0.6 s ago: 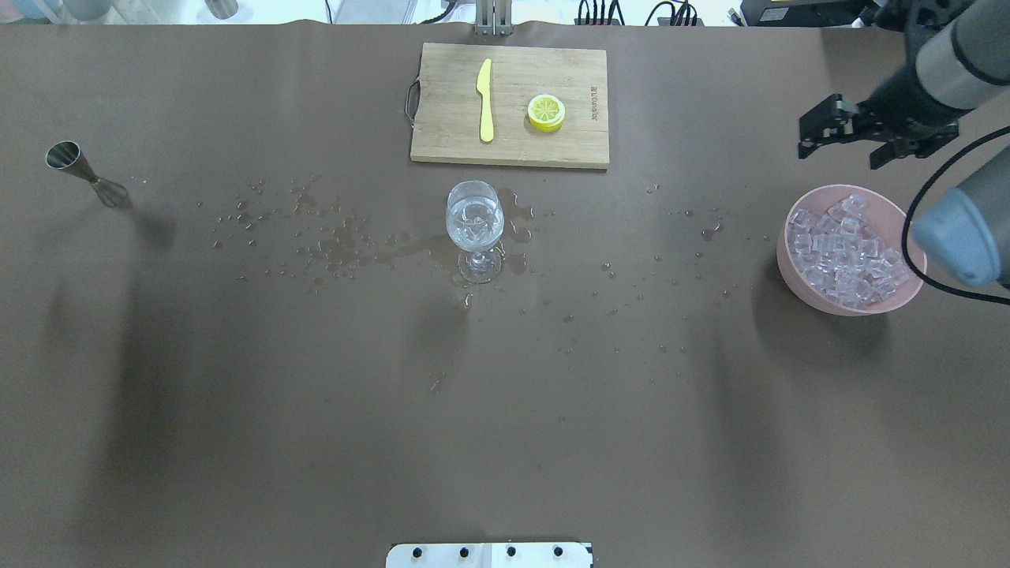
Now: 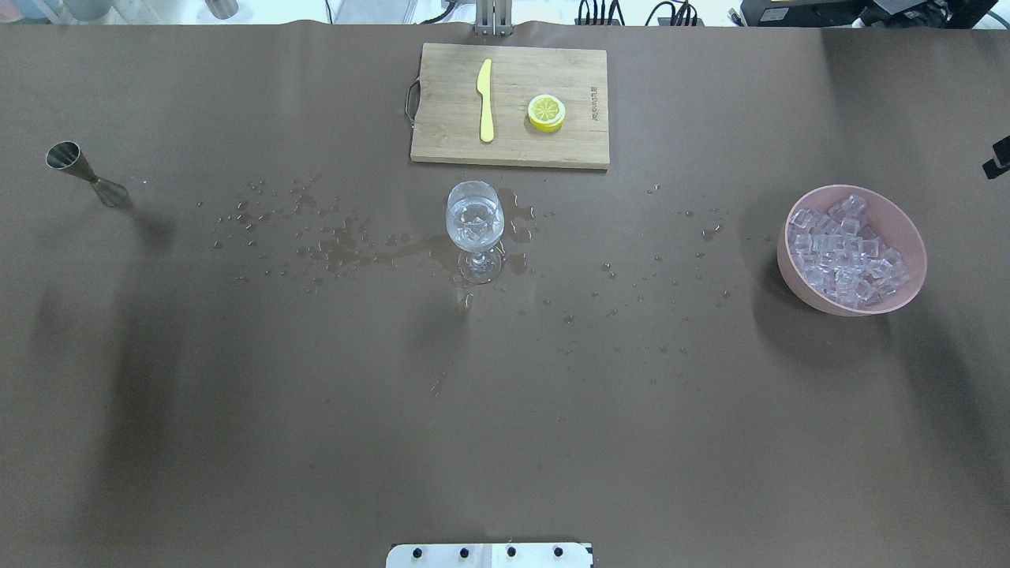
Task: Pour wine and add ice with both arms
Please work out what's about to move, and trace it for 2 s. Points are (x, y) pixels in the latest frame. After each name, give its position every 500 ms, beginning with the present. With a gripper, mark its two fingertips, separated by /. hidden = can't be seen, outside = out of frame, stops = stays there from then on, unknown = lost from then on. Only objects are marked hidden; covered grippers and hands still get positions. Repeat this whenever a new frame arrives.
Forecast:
robot's right gripper: (982, 175)/outside outside outside (1002, 182)/outside (998, 183)/outside

